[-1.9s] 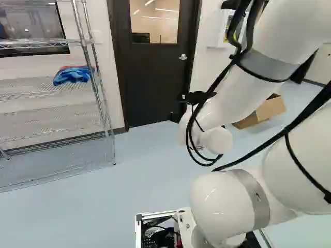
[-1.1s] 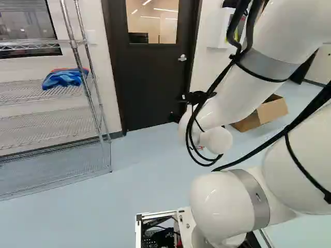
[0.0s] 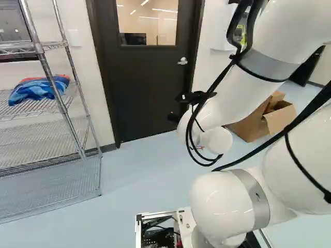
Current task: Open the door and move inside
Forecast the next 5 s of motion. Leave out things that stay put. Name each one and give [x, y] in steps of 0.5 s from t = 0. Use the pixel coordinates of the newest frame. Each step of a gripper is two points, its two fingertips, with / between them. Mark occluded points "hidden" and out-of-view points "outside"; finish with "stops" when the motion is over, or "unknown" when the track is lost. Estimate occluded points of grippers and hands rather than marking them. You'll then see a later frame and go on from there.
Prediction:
dark door with window and lever handle: [146, 66] [144, 67] [142, 69] [140, 70] [137, 72] [134, 73] [134, 74] [133, 76] [131, 77] stops
robot's right gripper: [171, 112]/[194, 111] [171, 112]/[194, 111] [171, 112]/[194, 111] [171, 112]/[194, 111] [171, 112]/[194, 111] [171, 112]/[194, 111] [171, 112]/[194, 111] [171, 112]/[194, 111] [171, 112]/[194, 111] [171, 112]/[194, 111] [171, 106]/[193, 105]

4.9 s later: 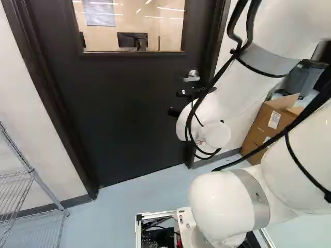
robot's right gripper: [171, 107]/[193, 107] [170, 99]/[192, 98] [170, 90]/[191, 90] [169, 83]/[191, 83] [169, 75]/[190, 75] [167, 71]/[188, 71] [164, 72]/[184, 72] [163, 78]/[183, 77] [163, 83]/[183, 83] [163, 89]/[182, 89] [164, 94]/[183, 93]

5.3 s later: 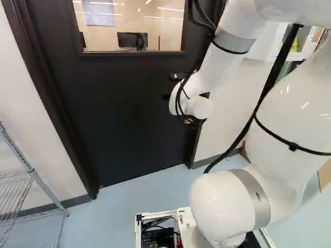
robot's right gripper: [166, 94]/[186, 93] [168, 89]/[189, 89] [169, 83]/[190, 83] [171, 76]/[192, 76] [172, 70]/[193, 70] [173, 72]/[193, 72] [171, 77]/[191, 77] [171, 83]/[190, 83] [170, 88]/[189, 88] stops

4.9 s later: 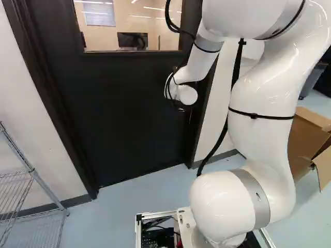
dark door with window and lever handle: [128, 78] [127, 77] [125, 76] [123, 75] [120, 75] [117, 74] [113, 73] [111, 72] stops
robot's right gripper: [171, 86]/[189, 89] [171, 87]/[188, 92] [166, 85]/[182, 90] [160, 83]/[176, 88] [149, 84]/[165, 86] [142, 83]/[158, 83] [141, 82]/[156, 82] [145, 82]/[160, 83] [149, 84]/[165, 84] [151, 87]/[167, 86] [151, 92]/[168, 89]

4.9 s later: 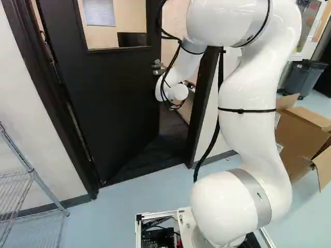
dark door with window and lever handle: [111, 72] [111, 72] [111, 72] [111, 72] [111, 72] [111, 72] [111, 72] [112, 72] [120, 71] [135, 71] [152, 71]
robot's right gripper: [151, 91]/[168, 88] [153, 95]/[170, 91] [157, 97]/[175, 93] [162, 100]/[181, 96] [169, 103]/[188, 99] [176, 104]/[197, 101] stops

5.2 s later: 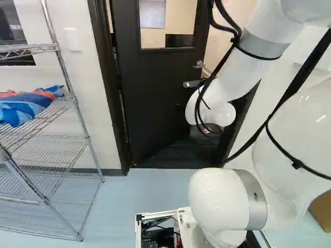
dark door with window and lever handle: [158, 71] [173, 71] [175, 73] [176, 75] [177, 77] [178, 80] [179, 81] stops
robot's right gripper: [178, 105]/[199, 102] [178, 105]/[199, 102] [178, 105]/[199, 102] [178, 105]/[199, 102] [178, 105]/[199, 102] [178, 105]/[199, 102] [178, 105]/[199, 102] [178, 105]/[199, 102] [181, 102]/[202, 102] [184, 99]/[204, 103] [182, 97]/[202, 103]

